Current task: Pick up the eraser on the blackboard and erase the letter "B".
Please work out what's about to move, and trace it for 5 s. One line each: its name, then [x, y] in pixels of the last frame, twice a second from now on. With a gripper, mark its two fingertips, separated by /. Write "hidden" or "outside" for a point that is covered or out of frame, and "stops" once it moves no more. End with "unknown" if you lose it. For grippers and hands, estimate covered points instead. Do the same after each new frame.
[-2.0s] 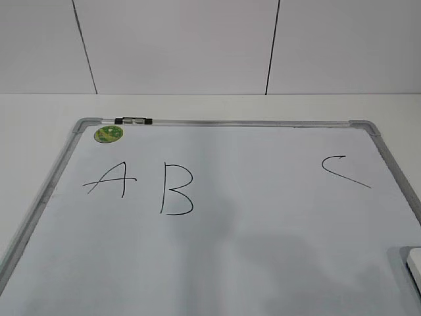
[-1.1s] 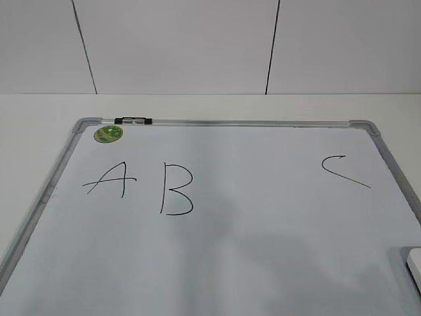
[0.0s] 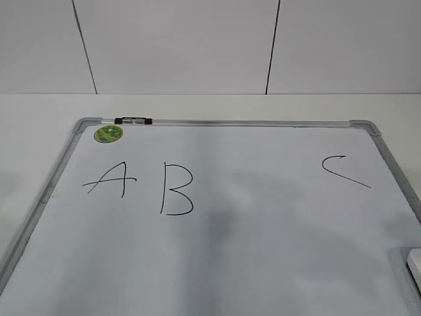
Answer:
robot's left gripper: outside outside [21, 146]/[42, 146] [51, 148]/[70, 149] [64, 166]/[81, 170] [70, 176]/[86, 179] [76, 179]/[89, 181] [77, 179]/[90, 181] [76, 181]/[89, 183] [76, 183]/[89, 185] [70, 184]/[84, 186]

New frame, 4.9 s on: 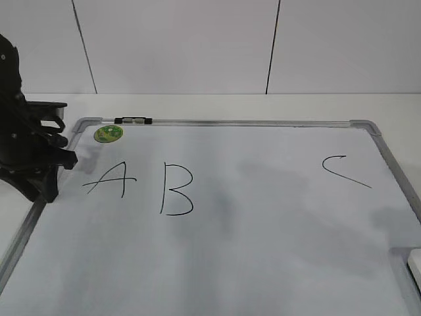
robot's left gripper: [74, 184]/[88, 186] [68, 185]/[82, 186] [72, 174]/[86, 174] [73, 175]/[86, 176] [72, 179]/[86, 180] [73, 181]/[85, 182] [77, 181]/[81, 181] stops

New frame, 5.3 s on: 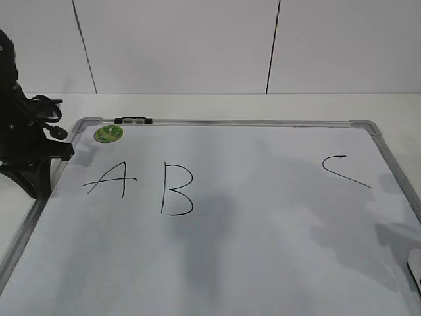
white eraser: [417, 269] [417, 269] [417, 269] [418, 264] [419, 255] [359, 227] [300, 199] [240, 170] [205, 190] [180, 203] [169, 209]
robot's right gripper: outside outside outside outside outside outside [316, 169]/[355, 168] [218, 164]/[249, 155] [174, 192]/[201, 178] [168, 199]/[194, 183] [135, 221]/[163, 200]

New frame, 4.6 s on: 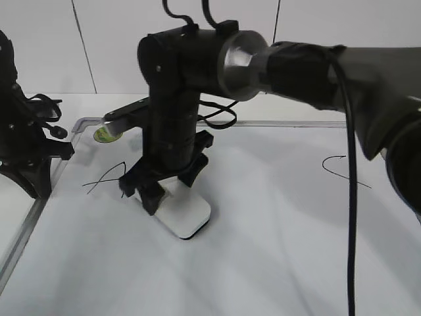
white eraser: [174, 206] [167, 210] [198, 190] [218, 176] [212, 172] [193, 167] [181, 169] [176, 169] [174, 169] [173, 168] [188, 148]
robot's right gripper: [154, 208]/[181, 190] [140, 217]/[168, 197] [189, 180]/[216, 170] [202, 170]/[229, 163] [192, 168]/[219, 159] [167, 171]/[193, 160] [158, 173]/[184, 161] [195, 150]/[220, 144] [165, 164]/[191, 153] [154, 170]/[181, 158] [174, 155]/[201, 148]

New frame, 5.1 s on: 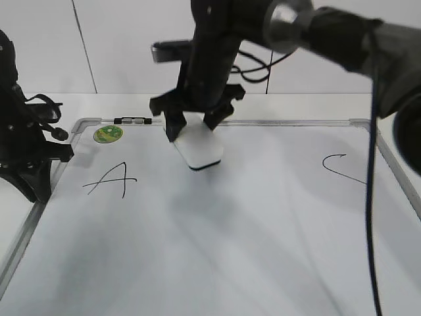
white eraser: [193, 142] [216, 126] [292, 169] [381, 210] [412, 200] [406, 200] [404, 202] [403, 203] stops
robot's right gripper: [173, 141]/[201, 134] [184, 98]/[216, 93] [253, 149]/[287, 143] [354, 202]/[394, 200] [404, 188]/outside [384, 187]/[419, 188] [382, 195]/[417, 195] [384, 196]/[418, 195] [382, 198]/[418, 198] [383, 201]/outside [393, 186]/outside

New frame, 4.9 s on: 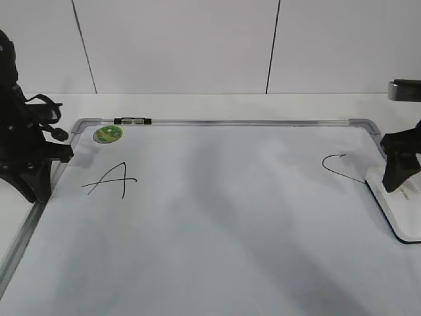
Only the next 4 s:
robot's left gripper: [76, 186]/[84, 186] [73, 186]/[86, 187] [78, 162]/[94, 162] [57, 97]/[74, 98] outside outside stops
robot's right gripper: [389, 188]/outside [391, 152]/outside [391, 151]/outside [391, 151]/outside outside outside outside stops

